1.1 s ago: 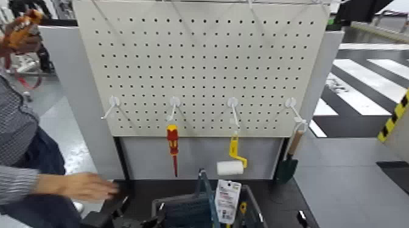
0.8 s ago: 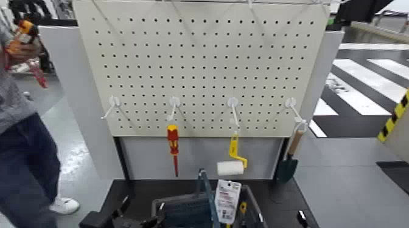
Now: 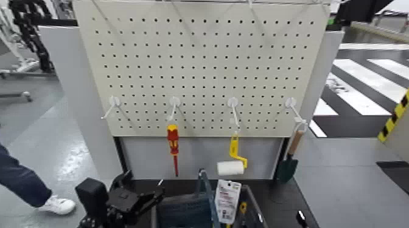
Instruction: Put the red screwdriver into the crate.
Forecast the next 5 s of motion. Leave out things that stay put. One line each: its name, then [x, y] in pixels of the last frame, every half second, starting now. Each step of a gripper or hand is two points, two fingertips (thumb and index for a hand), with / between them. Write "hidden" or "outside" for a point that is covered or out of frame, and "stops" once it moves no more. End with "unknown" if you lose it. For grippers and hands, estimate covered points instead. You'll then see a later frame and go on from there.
red and yellow screwdriver: [174, 148] [174, 148] [174, 148] [174, 148] [174, 148] [176, 147] [176, 153] [176, 162] [177, 174] [186, 198] [196, 213]
robot's left gripper: [131, 176]/[163, 185] [141, 154]/[169, 167] [152, 145]/[177, 160] [162, 140]/[183, 154] [173, 142]/[180, 147] [177, 143]/[181, 146] [177, 142]/[181, 144] [171, 146]/[176, 149] [178, 168]/[181, 170] [188, 197]/[191, 199] [197, 212]/[200, 214]

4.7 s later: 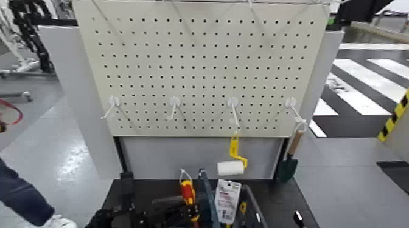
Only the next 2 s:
red and yellow screwdriver: [192, 207] [198, 217] hidden hidden hidden
hand on the left: outside [38, 129]/[49, 128] [47, 130]/[57, 127] [43, 132]/[51, 129] [56, 129]/[63, 127]
robot's left gripper: [193, 205]/[196, 207] [195, 211]/[201, 216] [182, 200]/[194, 212] [169, 178]/[186, 193] [144, 181]/[172, 192]

